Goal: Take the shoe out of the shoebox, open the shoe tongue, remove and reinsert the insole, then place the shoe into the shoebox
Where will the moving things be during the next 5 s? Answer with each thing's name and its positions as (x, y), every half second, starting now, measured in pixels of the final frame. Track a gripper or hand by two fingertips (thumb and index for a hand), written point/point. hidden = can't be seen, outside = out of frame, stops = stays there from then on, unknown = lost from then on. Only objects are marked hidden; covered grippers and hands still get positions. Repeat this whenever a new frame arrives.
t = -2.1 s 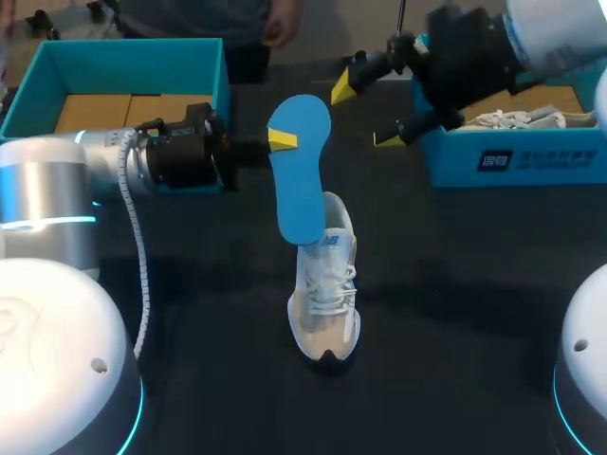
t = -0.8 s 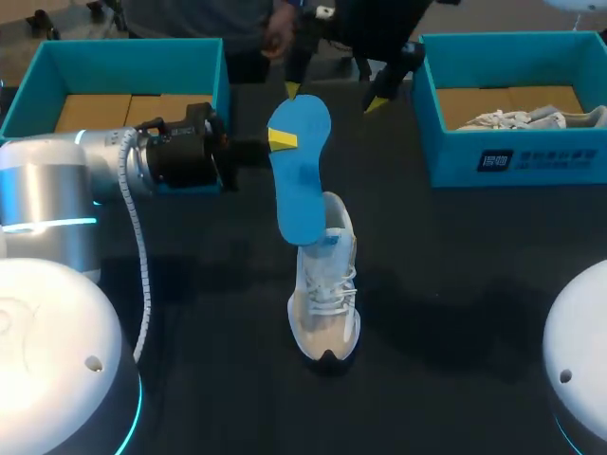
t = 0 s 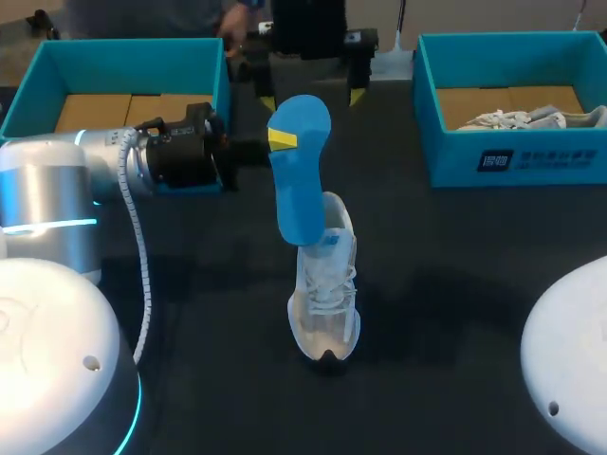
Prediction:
human hand on the right: (221, 45)/(228, 55) (171, 36)/(185, 38) (162, 34)/(177, 38) (154, 29)/(167, 35) (152, 20)/(159, 27) (158, 30)/(175, 36) (155, 32)/(169, 38) (156, 33)/(174, 40) stops
robot's right gripper: (278, 108)/(346, 102) (272, 108)/(339, 102) (274, 108)/(341, 103) (282, 100)/(349, 101) (301, 93)/(366, 102) (324, 101)/(383, 116) (340, 107)/(387, 132) (355, 111)/(387, 144) (367, 122)/(382, 160) (374, 133)/(381, 172) (374, 135)/(381, 174)

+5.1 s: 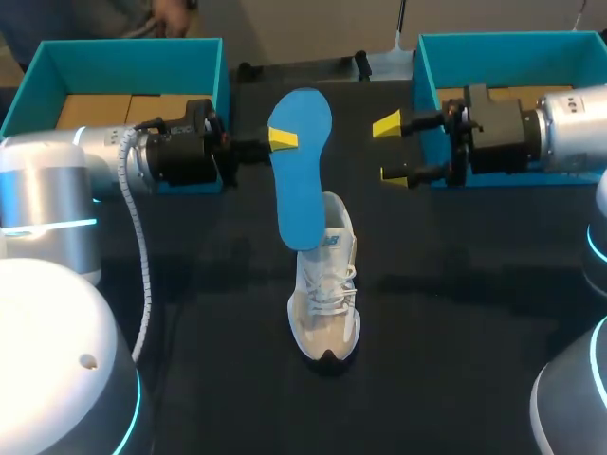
blue and black insole: (301, 166) (291, 129) (297, 104) (295, 99) (293, 93) (292, 100) (293, 110) (293, 120) (299, 129) (306, 137) (317, 141)
human hand on the right: (158, 31)/(175, 39) (155, 31)/(174, 39) (152, 31)/(171, 39) (150, 31)/(170, 39) (149, 31)/(170, 40) (151, 32)/(171, 40) (153, 33)/(172, 40) (155, 33)/(174, 40) (152, 31)/(171, 39) (161, 26)/(177, 35) (169, 25)/(183, 34)
robot's left gripper: (297, 144)/(297, 141) (288, 117)/(288, 116) (295, 108)/(295, 109) (292, 100)/(292, 102) (292, 103)/(292, 106) (282, 108)/(282, 112) (288, 117)/(288, 120) (292, 117)/(292, 119) (294, 135)/(294, 137) (300, 141)/(301, 142) (314, 142)/(314, 144)
robot's right gripper: (374, 135)/(381, 173) (373, 135)/(381, 173) (374, 135)/(381, 173) (373, 134)/(381, 173) (373, 134)/(381, 173) (373, 134)/(381, 173) (373, 134)/(381, 173) (373, 134)/(381, 173) (373, 134)/(381, 173) (361, 145)/(370, 177) (337, 146)/(345, 174)

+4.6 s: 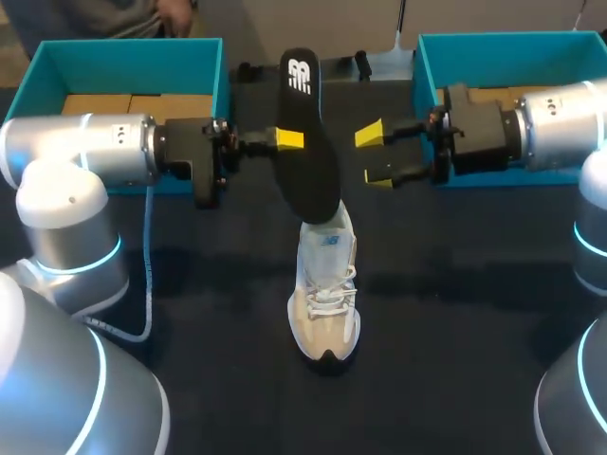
blue and black insole: (307, 138) (320, 141) (325, 141) (327, 141) (330, 142) (334, 143) (337, 125) (339, 129) (343, 114) (344, 116) (344, 123)
human hand on the left: outside outside outside (9, 40)/(4, 49) outside outside outside (11, 26)/(3, 28) (8, 25)/(1, 28) outside outside
human hand on the right: (163, 25)/(178, 34) (171, 26)/(184, 34) (183, 31)/(199, 38) (199, 29)/(210, 36) (205, 29)/(213, 35) (205, 29)/(211, 36) (204, 27)/(210, 35) (206, 29)/(212, 36) (193, 31)/(203, 38) outside outside
robot's left gripper: (303, 142)/(303, 144) (317, 143)/(317, 145) (322, 142)/(322, 143) (323, 141)/(323, 143) (323, 141)/(322, 146) (299, 126)/(298, 157) (272, 129)/(271, 173) (273, 136)/(271, 183) (258, 159)/(245, 212) (265, 160)/(245, 213) (272, 185)/(253, 233)
robot's right gripper: (356, 144)/(365, 176) (332, 148)/(339, 172) (321, 156)/(324, 168) (318, 161)/(319, 165) (317, 163)/(318, 164) (326, 159)/(326, 160) (328, 152)/(328, 152) (330, 154)/(330, 155) (336, 146)/(336, 146) (333, 146)/(332, 145) (338, 155)/(338, 154)

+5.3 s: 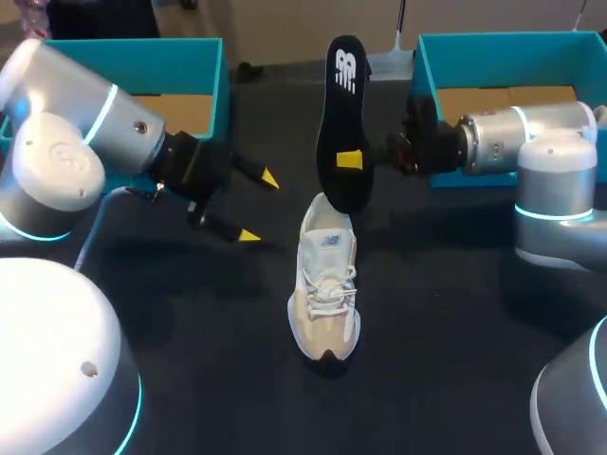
blue and black insole: (344, 127) (341, 131) (336, 138) (329, 145) (330, 146) (325, 156) (322, 169) (325, 184) (325, 201) (323, 212) (326, 212)
robot's left gripper: (274, 191)/(258, 237) (285, 199)/(273, 242) (290, 201)/(283, 244) (293, 204)/(287, 247) stops
robot's right gripper: (337, 161)/(336, 160) (332, 164)/(331, 163) (330, 166)/(330, 166) (321, 175)/(320, 175) (321, 177)/(321, 176) (318, 184)/(318, 184) (315, 195)/(314, 194) (318, 209)/(318, 208) (320, 228)/(320, 228) (320, 238)/(320, 237) (321, 236)/(321, 235)

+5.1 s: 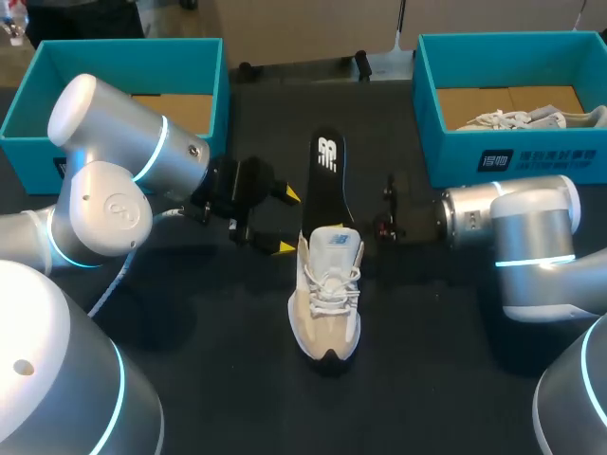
blue and black insole: (327, 211) (322, 211) (322, 212) (323, 218) (323, 233) (321, 230) (319, 227) (320, 234) (322, 240) (316, 228) (314, 226)
human hand on the right: outside outside outside outside outside outside outside outside (200, 9)/(208, 18) (282, 20)/(286, 27) (289, 24)/(296, 31)
robot's right gripper: (321, 235)/(322, 234) (322, 226)/(323, 224) (322, 218)/(322, 217) (323, 227)/(324, 227) (323, 244)/(323, 243) (324, 232)/(324, 230) (319, 225)/(319, 225) (320, 241)/(320, 241) (322, 242)/(322, 241) (318, 227)/(318, 227) (315, 224)/(315, 224)

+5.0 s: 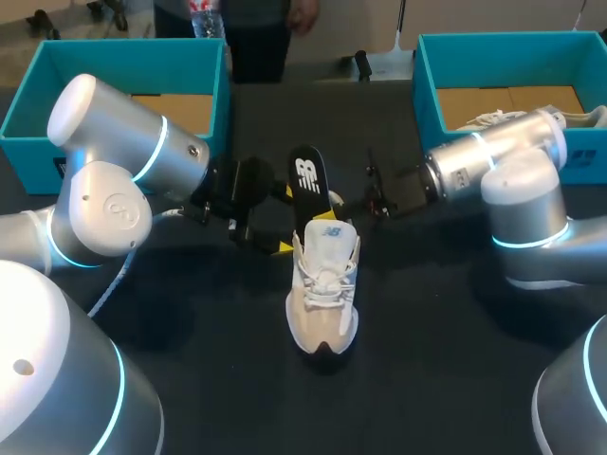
blue and black insole: (314, 226) (315, 228) (316, 234) (315, 240) (314, 243) (316, 245) (318, 261) (314, 257) (314, 252) (318, 265) (319, 272)
white sneaker: (323, 273) (322, 275) (322, 276) (322, 277) (322, 278) (322, 280) (322, 287) (322, 285) (324, 282) (324, 286) (324, 289)
robot's right gripper: (315, 224)/(315, 224) (316, 226)/(316, 225) (318, 237)/(318, 237) (318, 247)/(318, 246) (316, 230)/(316, 227) (317, 234)/(317, 233) (316, 254)/(317, 253) (316, 238)/(317, 234) (311, 227)/(311, 225) (316, 243)/(316, 243) (316, 257)/(316, 257)

